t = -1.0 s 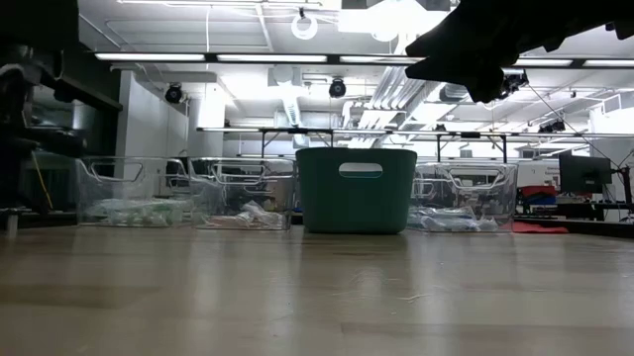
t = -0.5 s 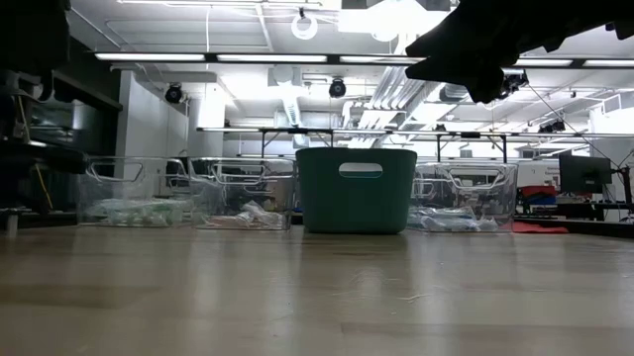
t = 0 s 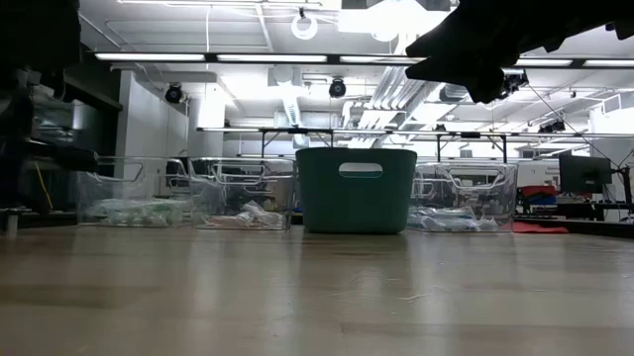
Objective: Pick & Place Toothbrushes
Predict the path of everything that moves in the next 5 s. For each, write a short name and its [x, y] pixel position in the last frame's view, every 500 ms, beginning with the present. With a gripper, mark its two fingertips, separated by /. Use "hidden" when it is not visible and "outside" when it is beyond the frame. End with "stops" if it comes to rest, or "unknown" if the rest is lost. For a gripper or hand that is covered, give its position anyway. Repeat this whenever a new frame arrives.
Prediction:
packaged orange toothbrush: hidden [74, 118] [218, 99] [252, 129] [254, 157] [258, 183] [256, 211] stops
robot's left gripper: outside [98, 139]/[97, 140] [216, 112]/[215, 113] [252, 130]/[251, 131] [252, 170]/[250, 170] [265, 165]/[256, 169] [263, 136]/[249, 144] [223, 49]/[201, 51] [169, 19]/[147, 20] [140, 26]/[119, 27] [139, 41]/[120, 45]
robot's right gripper: [406, 53]/[406, 71] [406, 54]/[406, 73] [406, 54]/[406, 73] [406, 55]/[406, 73] [410, 67]/[411, 85] [410, 68]/[411, 86] [406, 57]/[407, 76] [410, 27]/[407, 52] [461, 3]/[448, 29] [500, 20]/[484, 44] [525, 46]/[508, 68]

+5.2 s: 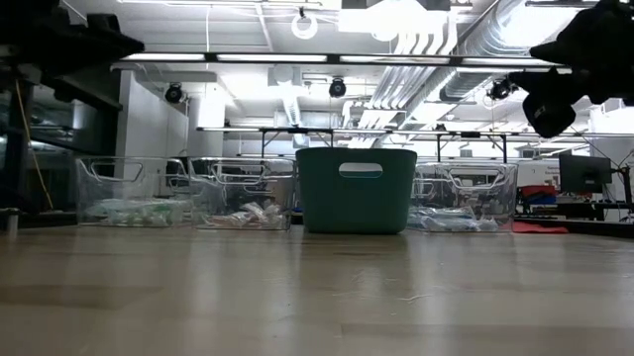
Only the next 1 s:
robot's left gripper: [142, 50]/[124, 54] [157, 89]/[141, 96] [151, 85]/[132, 93]

